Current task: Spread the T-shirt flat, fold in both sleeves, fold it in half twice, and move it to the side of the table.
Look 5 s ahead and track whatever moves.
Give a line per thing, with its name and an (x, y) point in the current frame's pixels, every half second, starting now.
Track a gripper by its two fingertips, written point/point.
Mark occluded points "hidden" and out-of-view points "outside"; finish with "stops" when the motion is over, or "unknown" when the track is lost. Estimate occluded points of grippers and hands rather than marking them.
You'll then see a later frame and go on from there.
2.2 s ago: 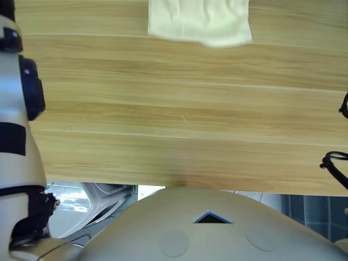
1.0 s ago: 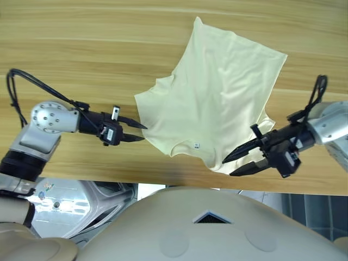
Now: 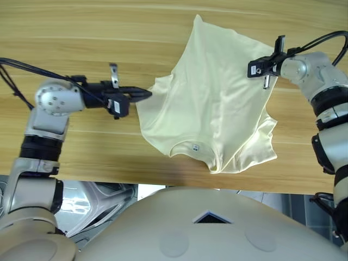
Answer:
pale yellow T-shirt: (214, 98) (213, 98) (212, 104) (214, 113) (214, 112) (211, 109) (209, 108) stops
left gripper: (152, 93)/(152, 95) (170, 121)/(169, 123) (165, 133)/(164, 135) (173, 147)/(172, 149) (172, 144)/(171, 146) (168, 141)/(167, 143) (155, 119)/(155, 127) (136, 80)/(138, 96) (95, 113)/(99, 135) (121, 95)/(126, 124) (133, 110)/(135, 125)
right gripper: (262, 69)/(263, 71) (256, 67)/(257, 70) (256, 47)/(257, 50) (254, 43)/(255, 46) (267, 58)/(268, 61) (256, 66)/(257, 69) (249, 47)/(248, 53) (245, 18)/(240, 32) (275, 19)/(259, 49) (274, 18)/(253, 59) (273, 21)/(251, 60)

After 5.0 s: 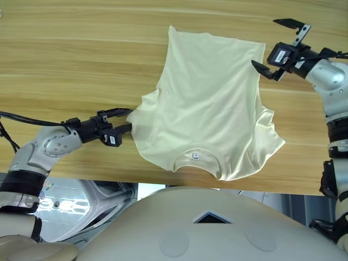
left gripper: (133, 110)/(135, 125) (135, 122)/(134, 126) (130, 121)/(129, 125) (132, 117)/(131, 121) (130, 111)/(129, 114) (163, 124)/(161, 127) (174, 130)/(172, 133) (153, 96)/(155, 112) (127, 53)/(132, 85) (132, 55)/(134, 88) (155, 81)/(152, 109)
right gripper: (273, 21)/(251, 60) (268, 25)/(247, 63) (266, 33)/(246, 70) (259, 38)/(240, 74) (249, 43)/(232, 77) (249, 45)/(232, 79) (247, 47)/(231, 80) (246, 47)/(229, 80) stops

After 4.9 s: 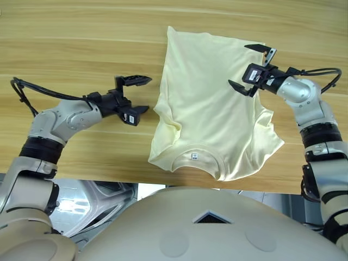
left gripper: (152, 79)/(150, 107) (164, 88)/(160, 114) (165, 78)/(162, 106) (173, 66)/(175, 99) (166, 56)/(178, 93) (145, 55)/(162, 92) (132, 54)/(153, 91) (133, 54)/(154, 91) (134, 54)/(154, 91) (135, 55)/(155, 91) (137, 57)/(156, 93)
right gripper: (244, 46)/(228, 80) (244, 47)/(228, 80) (244, 48)/(228, 81) (257, 35)/(236, 71) (276, 38)/(255, 76) (271, 97)/(269, 130) (270, 131)/(278, 158) (272, 128)/(277, 149) (272, 131)/(276, 143) (275, 131)/(278, 136) (274, 123)/(278, 128)

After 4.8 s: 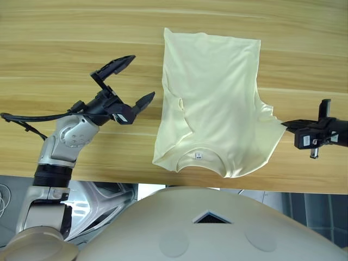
pale yellow T-shirt: (214, 105) (212, 103) (209, 102) (205, 104) stops
left gripper: (136, 56)/(155, 92) (138, 59)/(156, 94) (140, 61)/(158, 96) (141, 65)/(159, 99) (142, 66)/(159, 100) (142, 66)/(159, 100) (148, 79)/(163, 113) (143, 101)/(152, 133) (136, 126)/(138, 155) (135, 135)/(136, 157) (135, 139)/(136, 154)
right gripper: (281, 123)/(285, 128) (263, 123)/(267, 128) (244, 123)/(248, 127) (231, 135)/(236, 139) (221, 122)/(225, 125) (216, 124)/(222, 134) (224, 89)/(226, 119) (227, 110)/(230, 144) (228, 148)/(235, 180) (226, 159)/(233, 182) (224, 162)/(230, 175)

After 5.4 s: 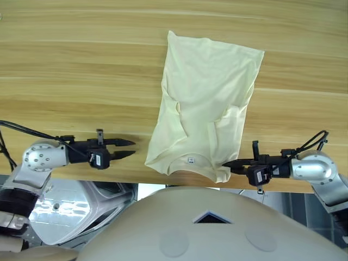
left gripper: (136, 143)/(136, 151) (153, 150)/(150, 168) (163, 138)/(158, 166) (161, 153)/(158, 171) (158, 162)/(156, 172) (153, 152)/(151, 167) (150, 142)/(149, 162) (153, 147)/(151, 162) (155, 153)/(153, 162) (149, 143)/(147, 150) (139, 122)/(137, 129)
right gripper: (222, 165)/(227, 170) (222, 165)/(227, 170) (222, 165)/(227, 170) (222, 165)/(227, 170) (222, 165)/(227, 170) (222, 165)/(227, 170) (222, 165)/(227, 170) (222, 165)/(227, 170) (222, 165)/(227, 170) (226, 155)/(231, 160) (233, 139)/(237, 145)

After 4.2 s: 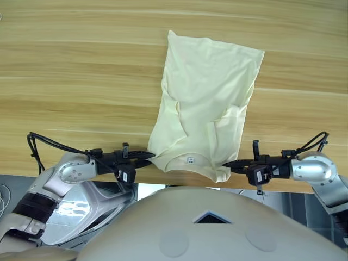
pale yellow T-shirt: (203, 103) (203, 99) (202, 96) (199, 88) (201, 78) (206, 76) (205, 77) (205, 77) (205, 77) (203, 77) (184, 92)
left gripper: (156, 155)/(153, 162) (145, 134)/(143, 141) (135, 114)/(133, 121) (138, 75)/(137, 82) (163, 35)/(163, 42) (176, 34)/(177, 41) (163, 34)/(170, 46) (141, 26)/(160, 50) (121, 34)/(150, 59) (158, 113)/(162, 144) (148, 83)/(153, 114)
right gripper: (222, 165)/(227, 170) (229, 149)/(233, 154) (236, 132)/(239, 139) (239, 105)/(240, 113) (242, 72)/(240, 79) (246, 68)/(244, 74) (253, 77)/(245, 82) (284, 64)/(262, 69) (303, 53)/(277, 57) (290, 41)/(259, 64) (231, 83)/(222, 117)

